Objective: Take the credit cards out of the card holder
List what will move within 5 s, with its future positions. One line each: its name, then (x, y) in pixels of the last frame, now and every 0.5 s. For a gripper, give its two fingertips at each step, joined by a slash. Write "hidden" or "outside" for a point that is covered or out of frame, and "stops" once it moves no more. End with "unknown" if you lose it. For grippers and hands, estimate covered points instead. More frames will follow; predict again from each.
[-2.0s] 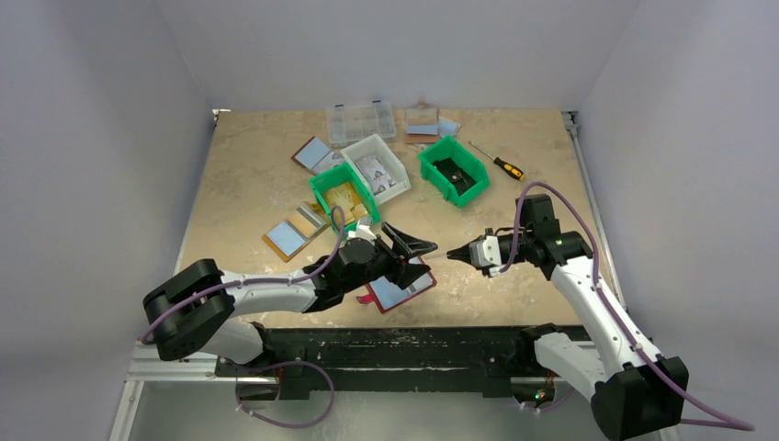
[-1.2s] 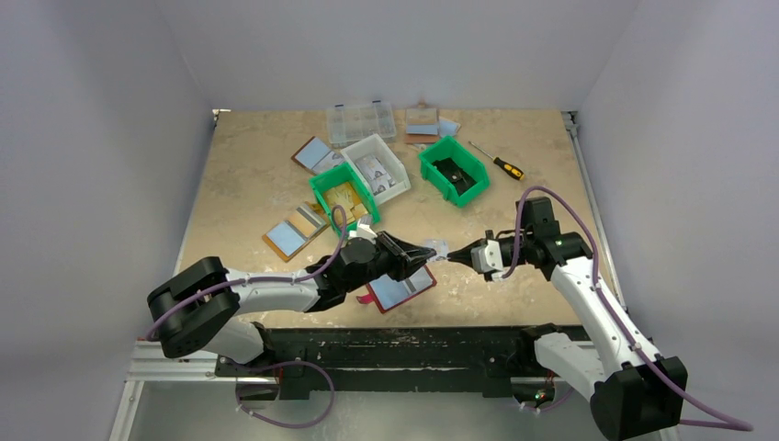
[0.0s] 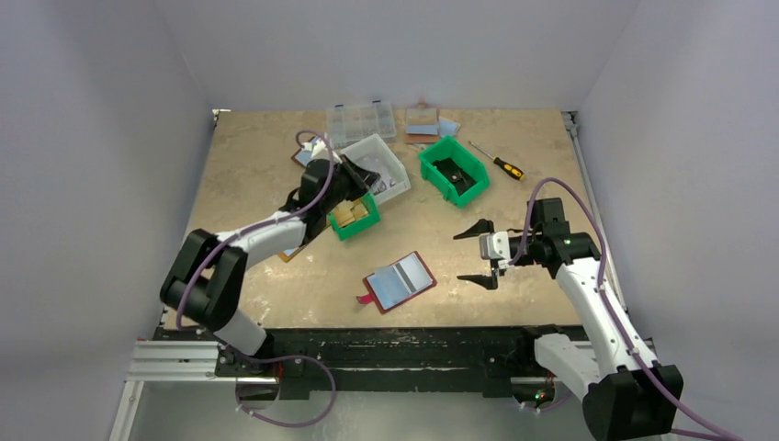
left gripper: (380, 175)/(376, 180) (387, 167)/(383, 172) (385, 165)/(381, 171) (376, 145)/(370, 153) (345, 152)/(336, 174) (367, 158)/(359, 168) (381, 162)/(374, 168) (385, 169)/(376, 175) (380, 162)/(371, 168) (355, 198)/(346, 212) (338, 222)/(328, 242)
right gripper: (453, 238)/(456, 277) (454, 236)/(458, 276) (455, 236)/(459, 275) (458, 235)/(460, 274) (464, 230)/(464, 271) (470, 224)/(466, 263) (469, 227)/(466, 266) (466, 236)/(467, 274) (466, 236)/(467, 275) (477, 223)/(471, 260) (489, 212)/(476, 247)

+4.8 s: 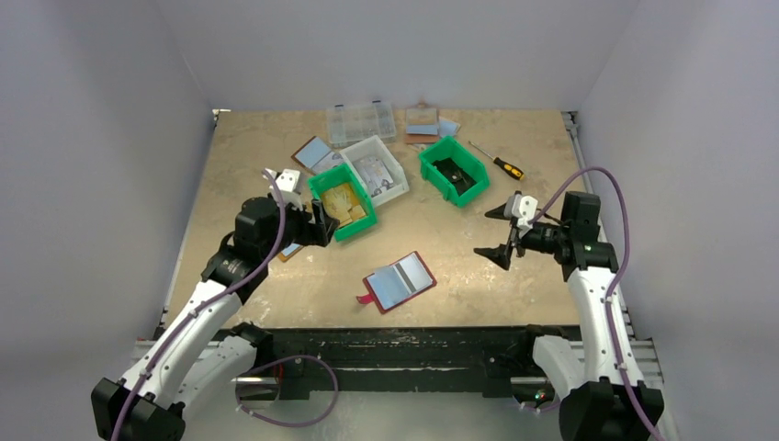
right gripper: (484, 214)/(473, 250) (499, 208)/(482, 240) stops

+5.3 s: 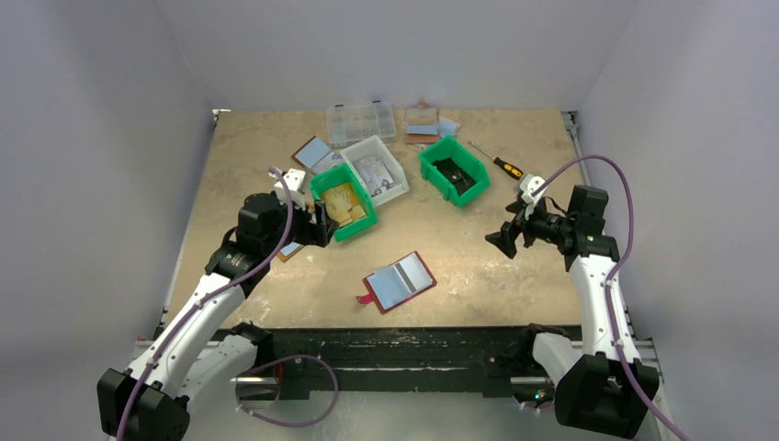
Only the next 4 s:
right gripper: (505, 207)/(486, 236) (505, 207)/(485, 236) (505, 207)/(484, 236) (505, 207)/(484, 236) (505, 207)/(484, 236) (505, 207)/(484, 236) (505, 207)/(484, 236) (510, 197)/(488, 223) (523, 164)/(499, 184)

